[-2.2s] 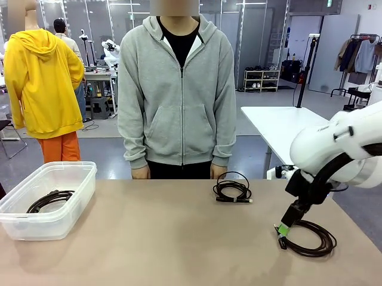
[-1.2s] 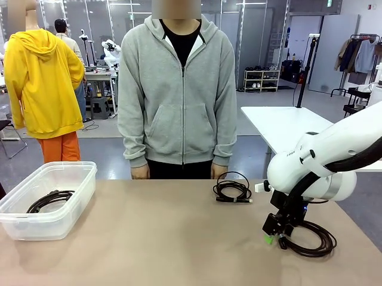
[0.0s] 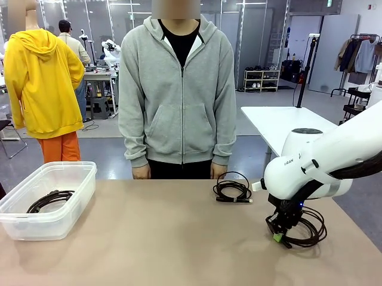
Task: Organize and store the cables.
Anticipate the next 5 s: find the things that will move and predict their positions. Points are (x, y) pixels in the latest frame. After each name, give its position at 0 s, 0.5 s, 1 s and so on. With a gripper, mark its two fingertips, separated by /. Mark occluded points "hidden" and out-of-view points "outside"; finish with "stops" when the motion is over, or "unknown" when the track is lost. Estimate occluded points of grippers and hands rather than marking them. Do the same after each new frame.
coiled black cable: (300, 228) (302, 210) (268, 202) (212, 208) (191, 213) (182, 218) (181, 221) stops
robot's right gripper: (281, 239)/(277, 241) (281, 220)/(277, 222) (248, 212)/(244, 214) (193, 220)/(189, 223) (168, 226)/(164, 229) (169, 226)/(156, 234) (173, 217)/(155, 228) (194, 199)/(175, 210) (255, 198)/(243, 208) (337, 200)/(328, 209) (360, 210)/(361, 225)

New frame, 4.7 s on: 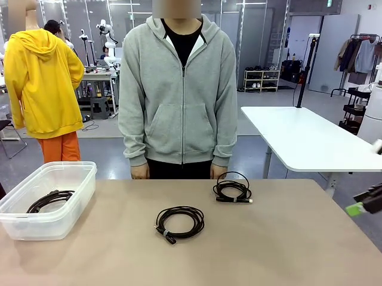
robot's left gripper: outside outside (5, 200)/(27, 178) (110, 220)/(126, 199) (136, 217)/(145, 199) (150, 202)/(151, 187) (157, 205)/(158, 185) (161, 207)/(160, 187) (162, 206)/(159, 187) (167, 210)/(144, 198) (168, 218)/(136, 217)
robot's right gripper: (356, 203)/(351, 214) (361, 209)/(361, 224) stops

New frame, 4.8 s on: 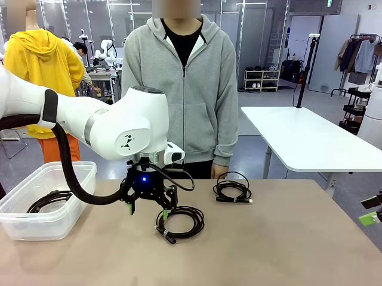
coiled black cable: (180, 223) (180, 223) (180, 223) (180, 223) (180, 223) (180, 223) (180, 223) (180, 223) (181, 222) (183, 211) (184, 199)
robot's left gripper: (165, 218)/(135, 213) (173, 214)/(141, 217) (175, 214)/(144, 220) (177, 218)/(153, 234) (173, 219)/(151, 236) (172, 221)/(152, 238) (168, 234)/(159, 242) (167, 237)/(165, 238) (168, 235)/(165, 239) (172, 219)/(168, 221) (166, 207)/(161, 209)

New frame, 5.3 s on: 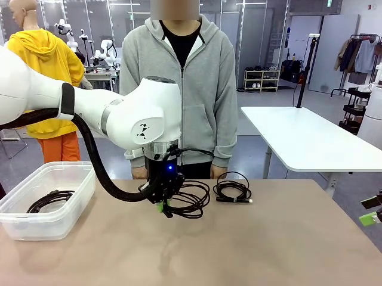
coiled black cable: (184, 200) (158, 180) (110, 165) (61, 158) (45, 159) (48, 166) (52, 183) (53, 195) (53, 198) stops
robot's left gripper: (167, 207)/(162, 209) (155, 196)/(150, 198) (92, 162)/(86, 162) (28, 163)/(22, 164) (24, 163)/(18, 164) (25, 168)/(20, 169) (35, 190)/(30, 191) (42, 194)/(22, 197) (45, 187)/(18, 192) stops

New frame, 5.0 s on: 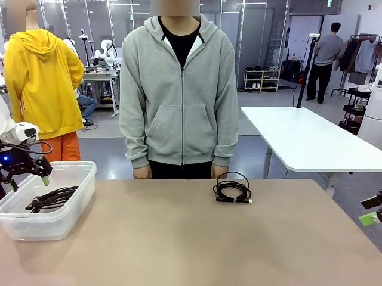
robot's left gripper: (45, 185)/(17, 190) (46, 185)/(17, 189) (45, 169)/(17, 172) (24, 166)/(4, 164) (4, 177)/outside (7, 178)/outside outside outside outside stops
robot's right gripper: (362, 207)/(361, 221) (362, 207)/(361, 221) (361, 186)/(359, 202) (330, 171)/(333, 190) (300, 164)/(303, 182) (300, 164)/(303, 181) (272, 165)/(278, 183) (241, 170)/(248, 186) (236, 187)/(243, 201) (236, 191)/(241, 206) (235, 195)/(238, 205)

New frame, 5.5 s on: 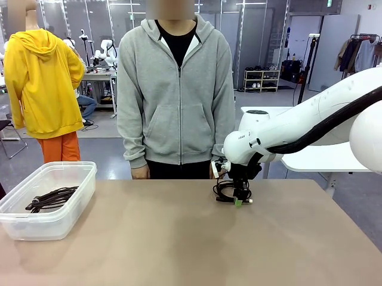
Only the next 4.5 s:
coiled black USB cable: (232, 189) (233, 188) (237, 175) (237, 169) (220, 178) (202, 194) (192, 207) (188, 216) (184, 224) (184, 224)
robot's right gripper: (235, 198)/(236, 203) (235, 199)/(235, 201) (238, 185)/(238, 188) (240, 176)/(241, 178) (218, 189)/(218, 192) (199, 207)/(200, 210) (187, 223)/(188, 226) (184, 220)/(186, 234) (186, 212)/(186, 227) (196, 193)/(195, 208)

